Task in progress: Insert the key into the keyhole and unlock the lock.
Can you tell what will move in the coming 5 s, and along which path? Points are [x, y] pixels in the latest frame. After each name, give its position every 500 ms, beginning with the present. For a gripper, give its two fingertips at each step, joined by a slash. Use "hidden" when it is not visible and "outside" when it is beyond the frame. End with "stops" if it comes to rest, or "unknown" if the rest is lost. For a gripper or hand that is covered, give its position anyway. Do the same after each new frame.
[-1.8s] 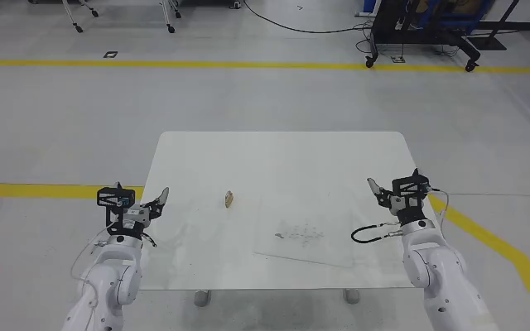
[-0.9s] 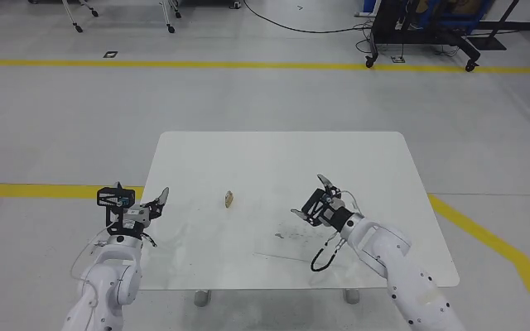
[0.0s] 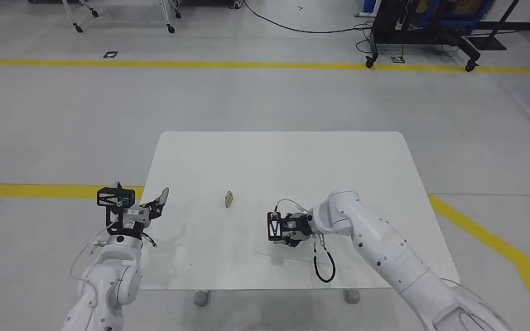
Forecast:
small silver key: hidden hidden [271, 223] [268, 214] [267, 210] [278, 186] [285, 172] [283, 170] [279, 173] stops
robot's left gripper: [118, 185]/[172, 190] [118, 185]/[172, 190] [118, 185]/[172, 190] [118, 185]/[172, 190] [124, 183]/[177, 191] [212, 155]/[242, 183] [244, 165]/[245, 179] [261, 167]/[256, 172] [274, 177]/[274, 179] [275, 174]/[275, 174] [274, 172]/[274, 173]
robot's right gripper: [275, 245]/[274, 227] [274, 231]/[274, 231] [271, 227]/[271, 227] [266, 207]/[266, 207] [269, 208]/[269, 207] [280, 185]/[280, 185] [293, 159]/[293, 158] [286, 164]/[286, 164] [279, 166]/[279, 166] stops

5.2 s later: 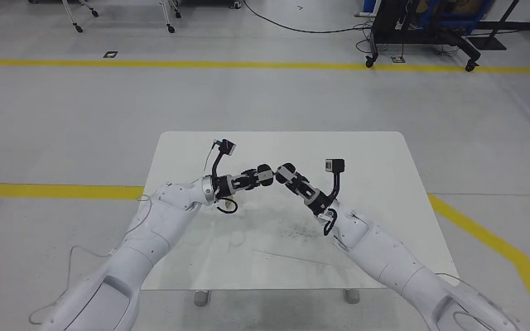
small silver key: [277, 173] [275, 170] [272, 167] [257, 173] [264, 200] [266, 200] [267, 204] [279, 198] [293, 189] [305, 181] [305, 181]
robot's left gripper: [274, 173]/[274, 173] [268, 168]/[268, 168] [268, 167]/[268, 167] [253, 173]/[253, 173] [260, 198]/[260, 198] [262, 197]/[262, 197] [265, 202]/[265, 202] [266, 199]/[266, 199] [258, 197]/[264, 199] [250, 183]/[260, 191] [186, 182]/[226, 195]
robot's right gripper: [279, 166]/[279, 166] [284, 169]/[279, 168] [288, 172]/[280, 170] [286, 183]/[289, 179] [285, 201]/[283, 200] [272, 203]/[272, 203] [268, 204]/[268, 204] [268, 208]/[268, 208] [305, 182]/[305, 182] stops

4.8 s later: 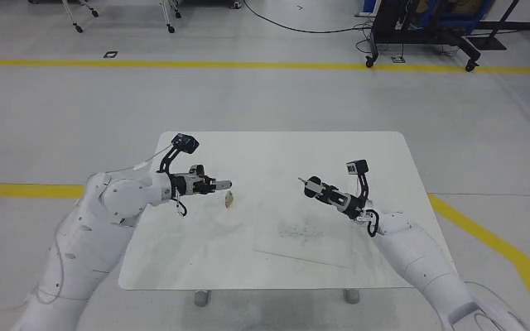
small silver key: [305, 181] [305, 181] [305, 181] [305, 181] [305, 181] [305, 181] [305, 181] [297, 177] [279, 179] [271, 181] [277, 186]
brass padlock: [229, 199] [229, 199] [229, 199] [231, 200] [233, 201] [242, 192] [273, 180] [275, 185] [267, 190] [259, 187] [258, 175]
robot's left gripper: [204, 174]/[233, 185] [201, 182]/[239, 199] [216, 188]/[241, 204] [224, 193]/[237, 201] [231, 196]/[232, 196] [238, 190]/[239, 190] [271, 177]/[272, 177] [273, 181]/[273, 181] [278, 190]/[278, 190] [264, 174]/[264, 174] [265, 165]/[264, 165]
robot's right gripper: [305, 182]/[305, 182] [305, 182]/[305, 182] [305, 182]/[305, 182] [305, 182]/[305, 182] [305, 182]/[305, 182] [305, 182]/[305, 182] [305, 182]/[305, 182] [298, 178]/[298, 178] [284, 163]/[284, 163] [272, 184]/[272, 184] [277, 182]/[277, 182]

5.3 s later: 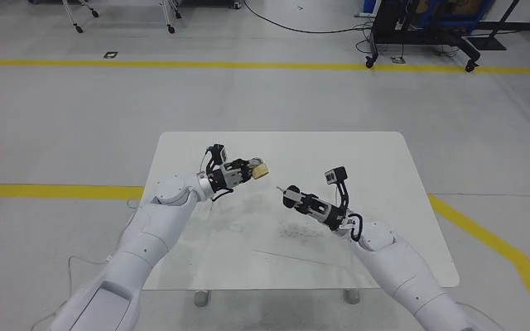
small silver key: [282, 190] [275, 192] [273, 189] [279, 185] [282, 183] [281, 183] [281, 181] [282, 176] [280, 177] stops
brass padlock: [258, 169] [266, 171] [271, 172] stops
robot's left gripper: [263, 161]/[263, 161] [272, 166]/[272, 166] [271, 161]/[271, 161] [275, 165]/[275, 165] [274, 163]/[274, 163] [275, 163]/[275, 163] [278, 167]/[278, 167] [278, 164]/[278, 164] [274, 159]/[274, 159] [276, 161]/[276, 160] [278, 162]/[278, 162]
robot's right gripper: [284, 191]/[284, 191] [270, 193]/[270, 193] [275, 191]/[275, 191] [280, 186]/[280, 186] [283, 184]/[283, 184] [281, 184]/[281, 184] [282, 181]/[282, 181] [284, 174]/[286, 181] [286, 175]/[285, 190] [286, 177]/[273, 197] [280, 180]/[278, 182]

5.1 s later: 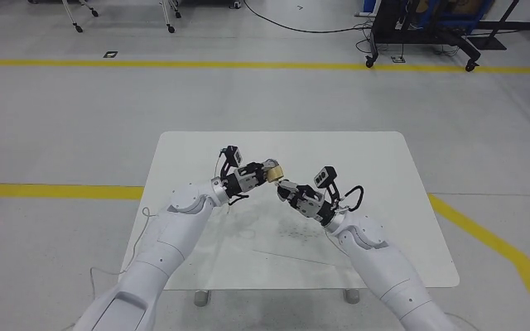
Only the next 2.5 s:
small silver key: [277, 180] [279, 181] [285, 181] [284, 184] [282, 203] [283, 223]
brass padlock: [273, 170] [276, 172] [277, 173] [278, 175] [278, 192] [281, 214]
robot's left gripper: [278, 163]/[278, 162] [283, 167]/[283, 167] [283, 166]/[283, 166] [282, 164]/[282, 164] [282, 172]/[282, 172] [282, 208]/[285, 208]
robot's right gripper: [279, 181]/[279, 182] [279, 182]/[278, 182] [285, 181]/[285, 181] [291, 176]/[287, 181] [354, 158]/[328, 179] [356, 158]/[331, 179]

